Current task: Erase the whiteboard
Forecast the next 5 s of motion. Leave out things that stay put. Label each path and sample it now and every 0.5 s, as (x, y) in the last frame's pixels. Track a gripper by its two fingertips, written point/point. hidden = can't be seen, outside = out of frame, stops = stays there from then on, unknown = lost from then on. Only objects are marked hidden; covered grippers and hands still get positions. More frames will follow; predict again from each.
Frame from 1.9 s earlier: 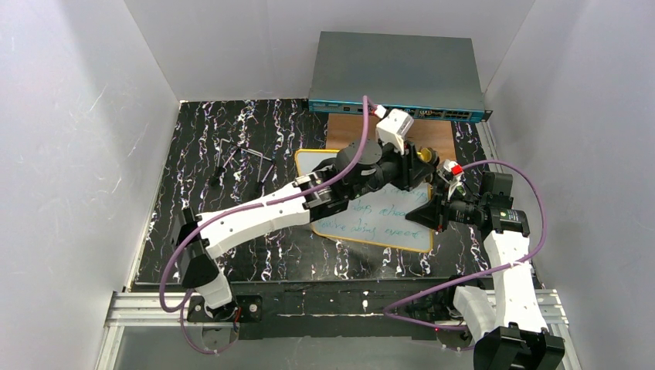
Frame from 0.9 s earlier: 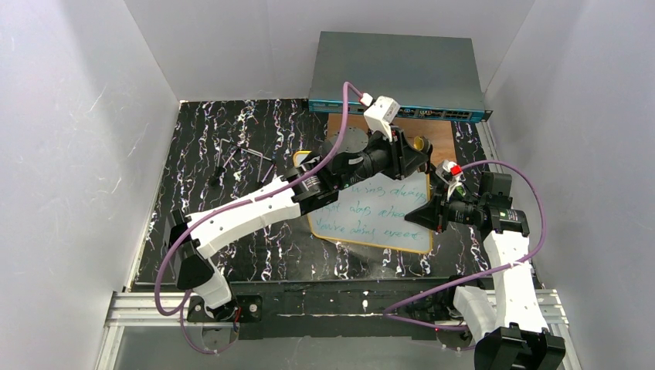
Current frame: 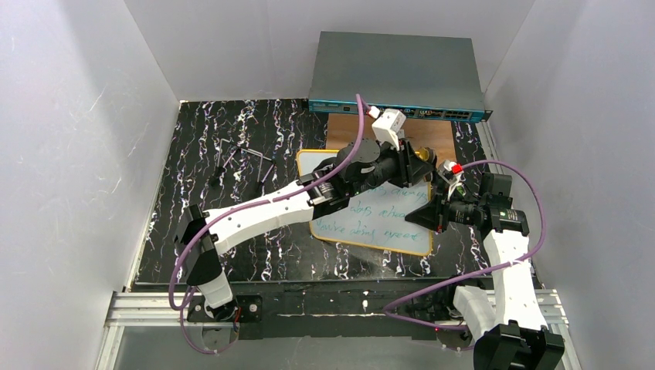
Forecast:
yellow and black eraser: (425, 159) (423, 153) (417, 136) (411, 134) (399, 132) (402, 173) (423, 183) (432, 184) (434, 186) (419, 193) (385, 207)
robot's left gripper: (428, 164)/(431, 165) (427, 165)/(431, 166) (419, 140)/(423, 141) (418, 142)/(421, 143) (400, 137)/(403, 140) (403, 181)/(406, 184) (422, 175)/(426, 177) (423, 156)/(428, 158) (423, 154)/(428, 156) (422, 179)/(426, 181) (359, 189)/(363, 190)

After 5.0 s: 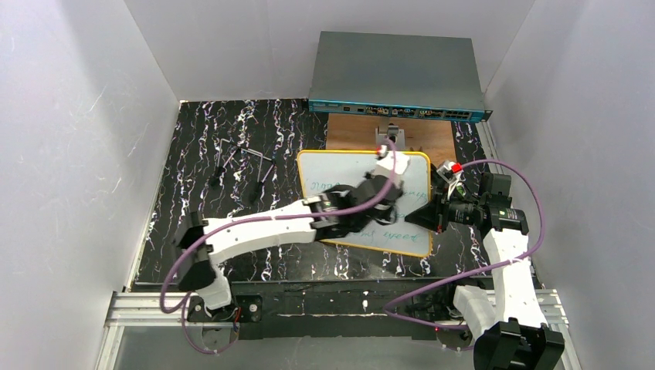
yellow and black eraser: (388, 207) (319, 193) (308, 172) (312, 182) (297, 173) (289, 183) (290, 189) (296, 178) (300, 169) (285, 169) (293, 181)
robot's left gripper: (391, 194)/(395, 196) (316, 193)/(320, 193) (307, 171)/(311, 171) (313, 183)/(316, 183) (301, 174)/(305, 174) (287, 188)/(290, 188) (298, 189)/(301, 190) (305, 179)/(309, 179) (306, 181)/(309, 181) (300, 182)/(303, 182) (286, 176)/(290, 176)

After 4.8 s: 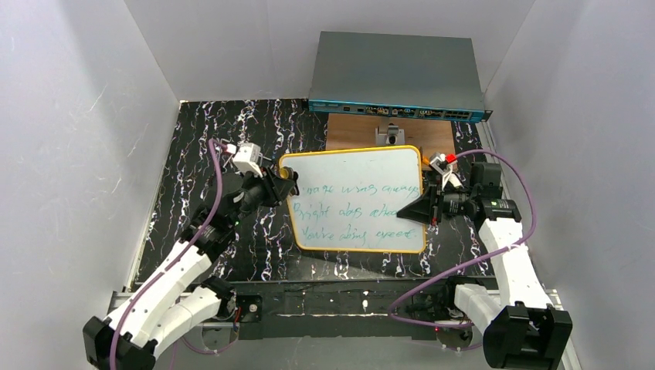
yellow and black eraser: (290, 179) (299, 186) (307, 183) (313, 179) (314, 175) (321, 171) (334, 171) (331, 172) (324, 170) (325, 170) (338, 178)
robot's left gripper: (291, 180)/(294, 181) (301, 188)/(304, 188) (306, 187)/(309, 187) (313, 174)/(316, 174) (323, 180)/(327, 181) (313, 170)/(316, 171) (321, 166)/(324, 166) (330, 174)/(333, 175) (333, 177)/(336, 178) (325, 172)/(329, 173) (319, 170)/(322, 170)

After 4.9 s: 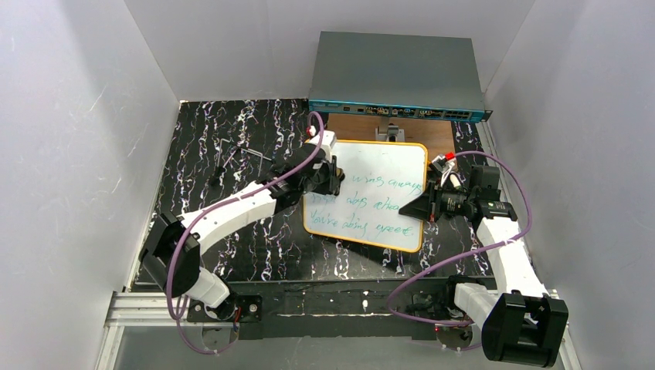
robot's left gripper: (335, 179)/(338, 180) (329, 179)/(333, 180) (328, 182)/(332, 183) (315, 173)/(318, 174) (329, 171)/(332, 172) (347, 188)/(351, 189) (334, 172)/(337, 173) (321, 177)/(325, 178) (334, 178)/(337, 178) (344, 192)/(348, 193) (341, 191)/(344, 192)

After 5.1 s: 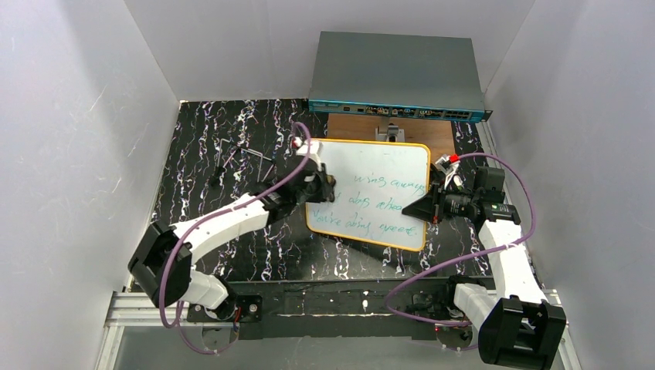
yellow and black eraser: (331, 185) (324, 175) (359, 174) (373, 172) (371, 173) (372, 175) (389, 182) (383, 176) (379, 176) (375, 174) (389, 179)
robot's left gripper: (330, 188)/(333, 188) (323, 177)/(327, 178) (357, 175)/(361, 176) (370, 176)/(374, 177) (374, 177)/(378, 178) (374, 177)/(377, 179) (359, 176)/(362, 177) (370, 178)/(374, 179) (387, 185)/(390, 186) (391, 181)/(394, 183) (374, 174)/(378, 176)

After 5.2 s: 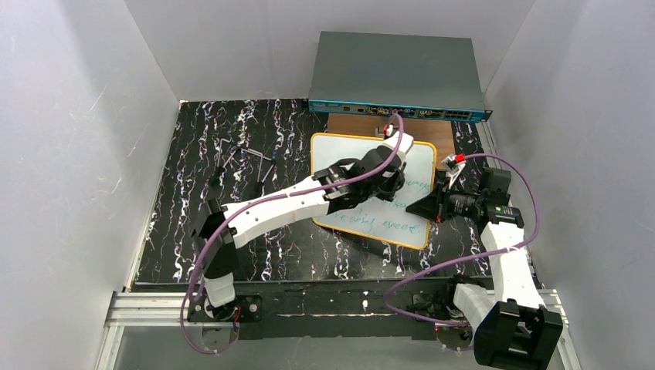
yellow and black eraser: (397, 182) (414, 188) (406, 185) (402, 184) (416, 192) (427, 196) (419, 189) (424, 191) (426, 202) (420, 192) (420, 180)
robot's left gripper: (392, 181)/(395, 183) (406, 185)/(410, 188) (393, 180)/(396, 182) (397, 180)/(400, 182) (388, 172)/(392, 175) (420, 186)/(424, 189) (412, 183)/(416, 185) (416, 187)/(420, 190) (416, 187)/(419, 190) (419, 184)/(422, 187) (419, 199)/(421, 203)

